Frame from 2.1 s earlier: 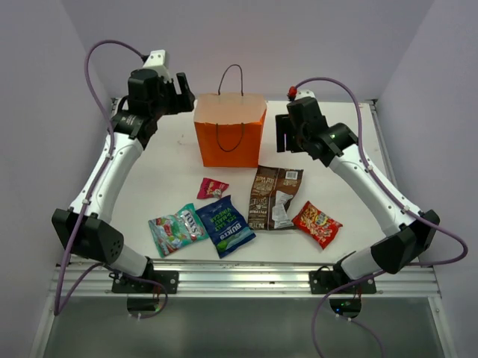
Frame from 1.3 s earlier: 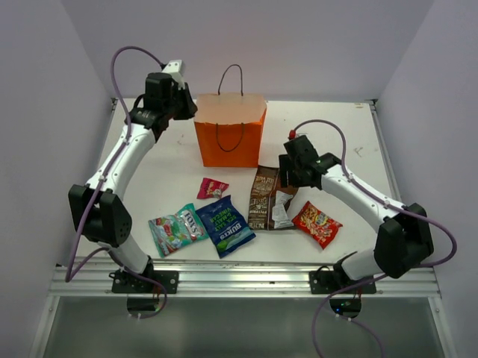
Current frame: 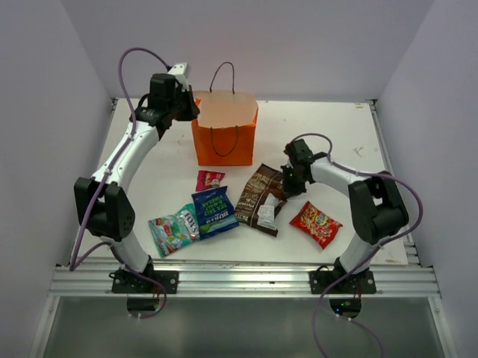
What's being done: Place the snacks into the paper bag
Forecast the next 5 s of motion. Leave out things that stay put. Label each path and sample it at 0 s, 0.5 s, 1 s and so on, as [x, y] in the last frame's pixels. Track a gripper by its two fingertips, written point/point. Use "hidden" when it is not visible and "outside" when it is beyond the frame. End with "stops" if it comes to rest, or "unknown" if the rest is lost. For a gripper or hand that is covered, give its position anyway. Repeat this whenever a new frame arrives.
orange paper bag: [225, 128] [233, 128] [243, 129] [252, 132] [252, 131] [246, 131] [246, 126] [246, 124] [244, 127] stops
brown chip bag: [262, 200] [321, 109] [300, 71] [269, 55] [244, 87] [243, 120] [247, 119] [249, 118] [249, 122] [249, 122] hidden
blue chip bag: [214, 213] [219, 215] [219, 215] [219, 215] [219, 215] [219, 215] [219, 215] [219, 215] [220, 207] [226, 152] [238, 97]
robot's left gripper: [199, 111]/[199, 111] [205, 110]/[205, 110] [218, 115]/[218, 115] [228, 119]/[228, 119] [225, 116]/[225, 116] [218, 114]/[218, 114] [216, 113]/[216, 113] [214, 116]/[214, 116] stops
robot's right gripper: [284, 197]/[284, 197] [319, 112]/[319, 112] [311, 54]/[311, 54] [280, 42]/[280, 42] [250, 77]/[250, 77] [243, 99]/[259, 98] [233, 150]/[248, 141] [228, 218]/[239, 209] [239, 224]/[240, 223] [234, 164]/[234, 164] [242, 122]/[242, 122]

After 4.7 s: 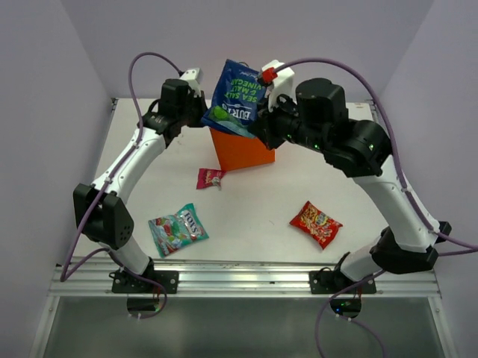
blue chip bag: [237, 99] [239, 96] [241, 99] [243, 117] [248, 132] [250, 136] stops
red snack packet: [316, 225] [316, 225] [316, 225] [316, 225] [316, 225] [316, 225] [316, 225] [308, 208] [285, 162] [263, 116] [251, 91]
robot's left gripper: [212, 117]/[212, 117] [215, 117]/[215, 117] [218, 118]/[218, 118] stops
robot's right gripper: [248, 127]/[248, 127] [250, 118]/[250, 118] [248, 109]/[248, 109] [253, 137]/[253, 137] [251, 110]/[268, 100] [287, 199]/[303, 195] [292, 217]/[308, 215] [297, 222]/[311, 221] [306, 215]/[306, 215] [285, 87]/[285, 87] [234, 103]/[243, 103]

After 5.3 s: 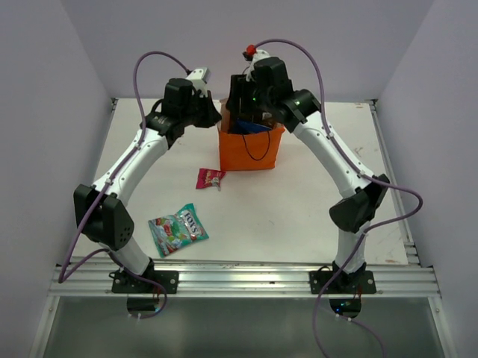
teal candy bag: [178, 230] [178, 230] [178, 230] [176, 230] [203, 225] [228, 174] [253, 119] [258, 97] [257, 114] [258, 123] [258, 122]
robot's right gripper: [226, 106]/[242, 104] [211, 191]/[223, 180] [189, 224]/[198, 213] [185, 227]/[190, 220] [209, 219]/[210, 218] [258, 120]/[260, 119] [264, 107]/[265, 107] [268, 86]/[270, 85] [266, 118]/[267, 118] [251, 103]/[271, 93] [203, 195]/[213, 179]

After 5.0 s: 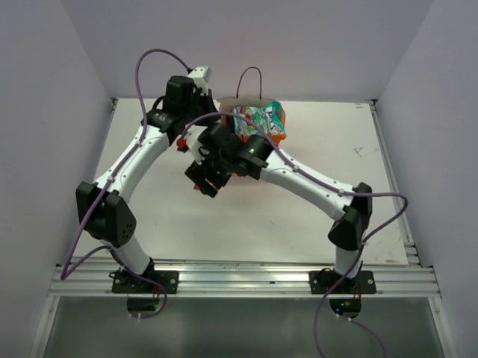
teal candy bag: [258, 122] [258, 122] [259, 127] [261, 135] [261, 136] [261, 136] [261, 139] [263, 137] [265, 135] [265, 132] hidden
small pink snack packet: [209, 180] hidden hidden hidden hidden hidden hidden [215, 162] [216, 163] [231, 172] [219, 129]
robot's right gripper: [203, 190]/[214, 174] [196, 202]/[204, 190] [203, 182]/[214, 171] [212, 175]/[223, 166] [210, 171]/[221, 163] [209, 170]/[221, 161] [211, 165]/[223, 156] [212, 165]/[220, 160] [215, 162]/[215, 162] [227, 173]/[227, 173] [226, 128]/[226, 128]

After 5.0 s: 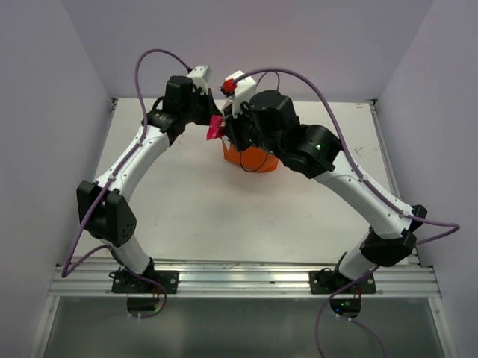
orange paper bag: [254, 135] [254, 135] [254, 135] [254, 135] [255, 136] [256, 137] [252, 132] [251, 139] [254, 170] [250, 177] [247, 184]
brown chip bag: hidden hidden hidden hidden hidden hidden hidden hidden [255, 166] [252, 171] [249, 177]
teal candy bag: hidden [264, 132] [264, 132] [264, 132] [264, 132] [264, 131] [258, 128] [253, 128] [255, 162] [252, 169] [248, 176]
small pink snack packet: [218, 129] [231, 124] [238, 124] [240, 124] [239, 126] [238, 130] [234, 135] hidden hidden hidden hidden
robot's left gripper: [221, 115]/[221, 115] [221, 115]/[221, 115] [222, 115]/[222, 115] [223, 115]/[223, 115] [223, 115]/[223, 115] [223, 115]/[223, 115] [221, 117]/[221, 117] [210, 116]/[210, 116] [214, 152]/[214, 152] [212, 158]/[212, 158] [212, 161]/[217, 161]
robot's right gripper: [224, 129]/[224, 129] [236, 120]/[236, 120] [240, 114]/[265, 103] [287, 127]/[306, 125] [294, 131]/[311, 129] [292, 135]/[305, 134] [289, 123]/[289, 123] [296, 135]/[296, 135] [291, 158]/[291, 158] [286, 171]/[286, 171] [288, 176]/[291, 175]

